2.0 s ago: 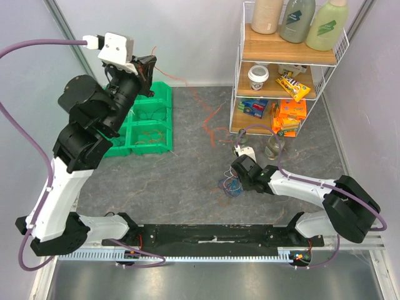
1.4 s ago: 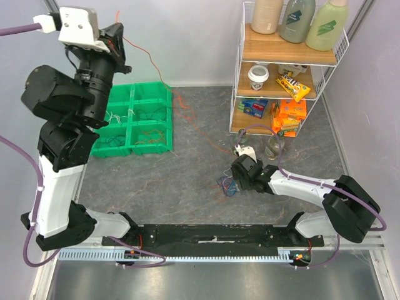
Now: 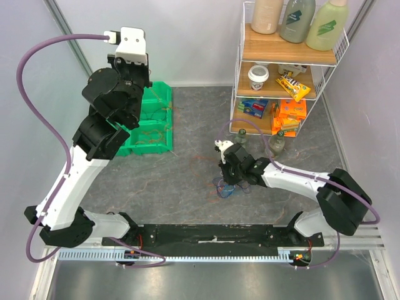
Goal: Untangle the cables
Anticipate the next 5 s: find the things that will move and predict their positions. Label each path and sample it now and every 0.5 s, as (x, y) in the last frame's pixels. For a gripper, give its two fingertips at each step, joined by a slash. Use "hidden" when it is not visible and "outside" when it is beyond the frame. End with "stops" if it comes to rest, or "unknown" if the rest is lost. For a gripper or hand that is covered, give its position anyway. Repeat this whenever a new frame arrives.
orange cable: (164, 116) (156, 119) (151, 122) (146, 125) (149, 131) (144, 128) (141, 130) (145, 133) (148, 136) stops
orange cable: (209, 175) (212, 177) (215, 178) (218, 180) stops
blue cable: (226, 189) (231, 193) (236, 195) (241, 197) stops
dark purple cable: (230, 187) (233, 189) (235, 191) (238, 193) stops
robot's left gripper: (139, 51)/(139, 51) (121, 58)/(121, 58) (121, 82)/(121, 82) (119, 96)/(119, 96) (128, 115)/(128, 115) (114, 101)/(114, 101) (111, 96)/(111, 96) (129, 104)/(129, 104) (134, 133)/(134, 133) (135, 140)/(146, 135) (146, 128)/(161, 121)
robot's right gripper: (224, 179)/(224, 179) (234, 186)/(234, 186) stops

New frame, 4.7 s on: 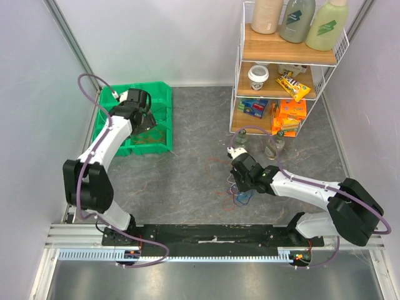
orange cable: (219, 181) (219, 181) (219, 181) (220, 179) (220, 170) (210, 138) (187, 117) (175, 124) (165, 116) (157, 105) (150, 92)
white cable: (233, 184) (232, 184) (232, 184) (232, 183) (233, 183) (232, 177) (212, 160) (187, 170) (180, 170) (191, 169) (218, 168)
blue cable: (242, 197) (244, 197) (243, 196) (243, 196) (245, 196) (247, 188) (219, 161) (194, 166) (185, 164) (195, 162) (222, 161)
dark purple cable: (239, 194) (241, 194) (241, 194) (241, 194) (243, 193) (245, 183) (217, 159) (191, 163) (183, 162) (195, 160) (224, 161)
robot's left gripper: (131, 136)/(149, 127) (177, 151)/(188, 148) (206, 154)/(220, 158) (212, 166)/(217, 169) (201, 137)/(201, 137) (163, 83)/(163, 83) (138, 51)/(138, 51) (133, 44)/(133, 44) (132, 40)/(132, 40) (113, 27)/(113, 27) (62, 2)/(62, 2)
robot's right gripper: (238, 185)/(238, 185) (230, 189)/(231, 188) (234, 182)/(247, 177) (240, 182)/(253, 178) (238, 186)/(252, 182) (232, 180)/(248, 174) (226, 180)/(242, 171) (216, 173)/(231, 166) (195, 174)/(206, 165) (201, 167)/(201, 167) (251, 170)/(251, 170)

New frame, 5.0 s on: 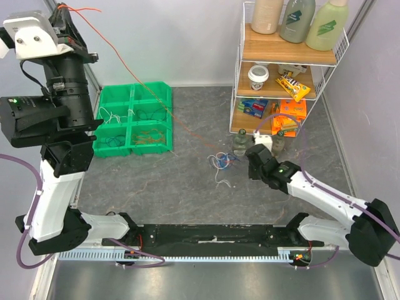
orange cable: (150, 92) (142, 92) (128, 109) (93, 111) (62, 130) (186, 144) (195, 143) (196, 152) (195, 158) stops
white cable: (219, 168) (251, 166) (251, 174) (256, 173) stops
blue cable: (223, 161) (254, 161) (250, 169) (256, 168) stops
dark purple cable: (225, 161) (257, 161) (256, 168) (261, 166) stops
robot's left gripper: (61, 1)/(61, 1) outside outside outside (112, 32)/(112, 32) (133, 69)/(133, 69) (155, 111)/(155, 111) (196, 135)/(196, 135) (189, 140)/(207, 146) (193, 154)/(209, 156) (199, 161)/(214, 166)
robot's right gripper: (252, 170)/(252, 170) (279, 177)/(279, 177) (285, 179)/(285, 179) (290, 181)/(290, 181) (280, 176)/(280, 176) stops

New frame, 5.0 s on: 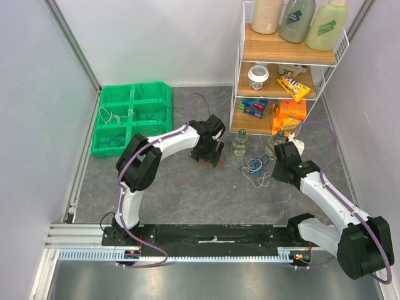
orange cable: (194, 160) (198, 157) (202, 152) (204, 152) (205, 153) (206, 153) (184, 135) (162, 116) (151, 117) (150, 104) (138, 108)
robot's left gripper: (199, 161)/(215, 166) (206, 160)/(206, 160) (208, 132)/(208, 132) (196, 137)/(212, 140) (198, 153)/(214, 155) (208, 153)/(208, 153) (197, 118)/(197, 118) (153, 90)/(153, 90) (143, 88)/(143, 88) (133, 59)/(133, 59) (133, 63)/(133, 63)

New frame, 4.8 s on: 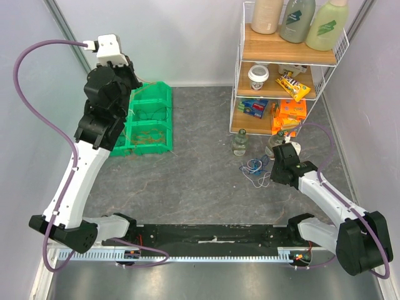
orange cable: (138, 109) (138, 106) (144, 107) (146, 126) (147, 133) (147, 134) (147, 136) (143, 137) (143, 137) (143, 137) (148, 137)
robot's left gripper: (131, 61)/(131, 61) (125, 43)/(125, 43) (131, 53)/(131, 53) (135, 85)/(135, 85) (143, 118)/(143, 118) (149, 131)/(149, 131) (145, 132)/(155, 129) (130, 124)/(146, 116) (109, 131)/(120, 121) (115, 139)/(121, 134) (138, 137)/(138, 137)

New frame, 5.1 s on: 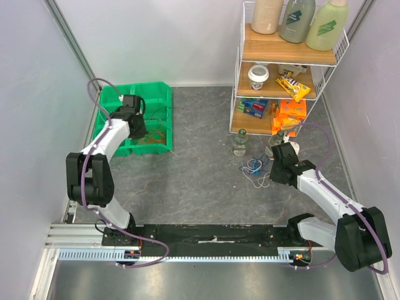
white cable: (256, 173) (256, 173) (256, 173) (256, 173) (245, 172) (230, 170) (216, 170) (216, 172) (216, 172) (216, 172) (213, 171)
blue cable: (257, 167) (257, 167) (257, 167) (256, 167) (246, 167) (231, 166) (215, 167) stops
dark purple cable: (261, 164) (261, 164) (261, 164) (261, 164) (250, 164) (236, 164) (224, 168) (227, 172) stops
robot's left gripper: (140, 137)/(140, 137) (144, 143)/(144, 143) (136, 132)/(146, 129) (139, 122)/(152, 117) (138, 135)/(151, 130) (168, 131)/(182, 128) (205, 162)/(216, 164) (206, 167)/(213, 168) (203, 166)/(210, 167) (205, 163)/(210, 163) (210, 158)/(210, 158)
robot's right gripper: (274, 178)/(274, 178) (274, 178)/(274, 178) (274, 178)/(274, 178) (274, 178)/(274, 178) (266, 179)/(266, 179) (238, 183)/(238, 183) (232, 179)/(234, 178) (231, 177)/(239, 174) (229, 177)/(237, 175) (229, 177)/(235, 175) (225, 175)/(235, 171)

